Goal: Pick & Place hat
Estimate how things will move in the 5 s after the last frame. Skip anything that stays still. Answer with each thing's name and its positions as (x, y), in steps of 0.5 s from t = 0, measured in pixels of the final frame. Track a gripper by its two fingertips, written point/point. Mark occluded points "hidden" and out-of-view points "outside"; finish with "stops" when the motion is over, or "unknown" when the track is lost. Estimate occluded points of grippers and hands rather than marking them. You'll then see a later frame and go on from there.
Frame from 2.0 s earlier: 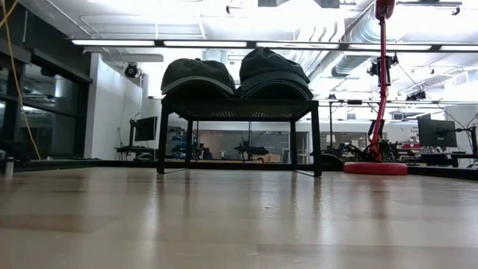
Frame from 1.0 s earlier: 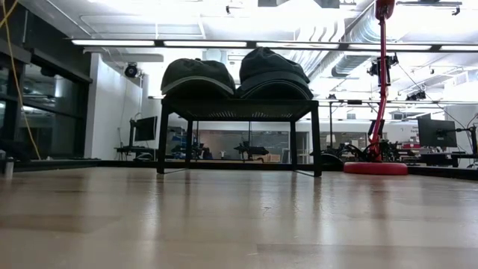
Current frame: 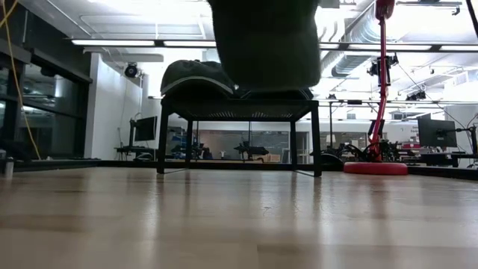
olive green baseball cap: (265, 26) (270, 16) (273, 6) (265, 9) (261, 15) (251, 24) (241, 32) (226, 31) (207, 22) (190, 20) (194, 33)

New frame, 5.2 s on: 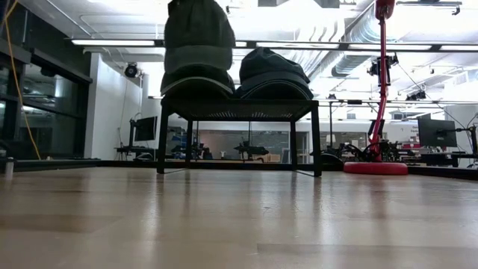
olive green baseball cap: (199, 35) (199, 56) (197, 68) (195, 75) (194, 75) (188, 79) (182, 82) (178, 85) (181, 88) (187, 88) (187, 88)
olive green baseball cap: (198, 78) (198, 78) (197, 81) (195, 84) (194, 84) (189, 88) (184, 92) (181, 95) (184, 96) (189, 96) (189, 96)
olive green baseball cap: (198, 85) (198, 85) (197, 88) (196, 91) (195, 92) (190, 96) (186, 99) (183, 102) (188, 102) (193, 102) (193, 102)
black metal mesh rack: (240, 134) (240, 134) (240, 134) (240, 134) (240, 134) (240, 134) (240, 134) (241, 134) (250, 134) (256, 134) (256, 134)
stack of dark teal caps: (274, 75) (274, 75) (274, 75) (274, 75) (274, 75) (274, 75) (274, 75) (275, 75) (281, 74) (285, 73) (285, 73)
left gripper: outside (206, 28)/(211, 27) (204, 48)/(208, 47) (203, 57)/(209, 56) (202, 58)/(211, 57) (190, 64)/(200, 63) (177, 70)/(190, 70) (173, 73)/(185, 73) (199, 67)/(206, 66) stops

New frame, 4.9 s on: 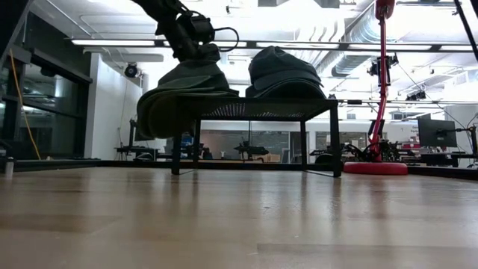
olive green baseball cap: (187, 88) (187, 88) (186, 89) (185, 90) (185, 90) (184, 91) (184, 92) (184, 96) (184, 99) (180, 98) (172, 88)
olive green baseball cap: (189, 96) (189, 96) (189, 96) (188, 96) (188, 96) (187, 97) (187, 98) (187, 101) (187, 104) (184, 102) (177, 94)
right gripper: outside (208, 39)/(217, 41) (194, 62)/(207, 65) (183, 64)/(199, 67) (178, 64)/(191, 72) (173, 71)/(187, 81) (169, 77)/(184, 89) (169, 86)/(182, 94) (170, 95)/(181, 100) (170, 96)/(179, 98) (170, 84)/(177, 85)

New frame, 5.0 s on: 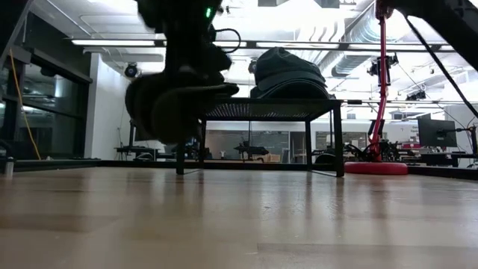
olive green baseball cap: (172, 88) (140, 76) (59, 151) stops
olive green baseball cap: (177, 94) (155, 78) (99, 140) (93, 149) stops
olive green baseball cap: (192, 105) (191, 109) (203, 129) (196, 132) stops
left gripper: (203, 71)/(212, 69) (207, 62)/(215, 61) (213, 54)/(218, 53) (211, 30)/(215, 29) (214, 27)/(218, 26) (199, 64)/(203, 63) (199, 73)/(209, 75) (201, 84)/(212, 86) (202, 89)/(211, 90) (202, 94)/(211, 94) (201, 95)/(207, 95)
right gripper: (170, 84)/(177, 85) (166, 26)/(173, 28) outside outside outside outside outside outside outside outside outside

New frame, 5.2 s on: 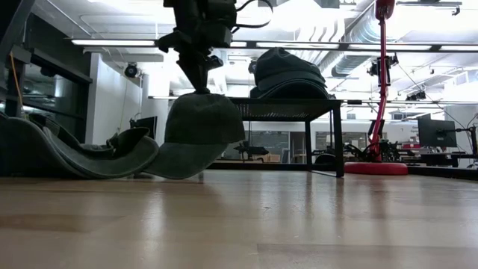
olive green baseball cap: (196, 135) (192, 123) (202, 96) (212, 68) (214, 59) (212, 68) (215, 77) (218, 81) (219, 84) stops
left gripper: (201, 95)/(205, 95) (188, 70)/(192, 70) (197, 44)/(202, 44) (208, 18)/(213, 17) (214, 15)/(218, 14) (214, 37)/(218, 36) (218, 55)/(222, 54) (222, 64)/(227, 64) (223, 69)/(228, 68) (220, 66)/(225, 67) (190, 56)/(195, 56)

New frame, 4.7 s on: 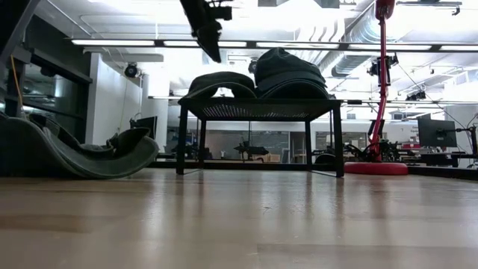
olive green baseball cap: (58, 150) (58, 150) (58, 150) (58, 150) (58, 150) (57, 150) (56, 150) (54, 151) (51, 153) (48, 154) (48, 155)
olive green baseball cap: (93, 149) (93, 149) (93, 149) (93, 149) (93, 149) (93, 149) (92, 149) (92, 136) (91, 103) (90, 70) (166, 40)
left gripper: (217, 62)/(221, 63) (167, 51)/(172, 50) (109, 81)/(121, 79) (89, 115)/(105, 111) (80, 144)/(97, 138) (79, 147)/(91, 143) (77, 150)/(86, 147) (78, 134)/(84, 133) (83, 90)/(89, 89) (87, 46)/(93, 45) outside

